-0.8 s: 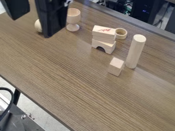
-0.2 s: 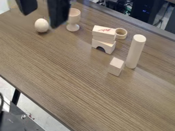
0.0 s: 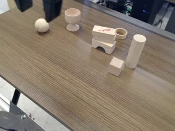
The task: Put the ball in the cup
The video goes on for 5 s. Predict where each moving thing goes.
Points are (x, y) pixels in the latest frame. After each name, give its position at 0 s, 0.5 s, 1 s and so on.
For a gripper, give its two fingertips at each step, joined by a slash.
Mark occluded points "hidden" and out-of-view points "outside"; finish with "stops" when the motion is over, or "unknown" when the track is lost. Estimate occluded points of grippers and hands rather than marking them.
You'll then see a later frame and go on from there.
wooden ball: (42, 25) (42, 25) (42, 25) (42, 25) (42, 25) (42, 25) (42, 25) (42, 26) (42, 27) (42, 4) hidden
black robot gripper: (23, 11)/(48, 22) (14, 7)/(37, 15) (13, 5)/(33, 10) (16, 12)/(34, 15) (22, 16)/(38, 19) (28, 17)/(44, 21) (31, 21)/(46, 25) (32, 25)/(47, 29) (33, 27)/(45, 30) (33, 4)/(45, 6) outside

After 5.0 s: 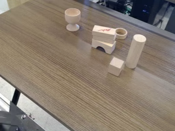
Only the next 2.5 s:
wooden ball: hidden hidden (69, 0) (71, 2) (73, 8) (73, 11)
black robot gripper: outside outside (59, 0)/(72, 2) (63, 1)/(75, 6) (64, 2)/(77, 7) (64, 6)/(78, 12)

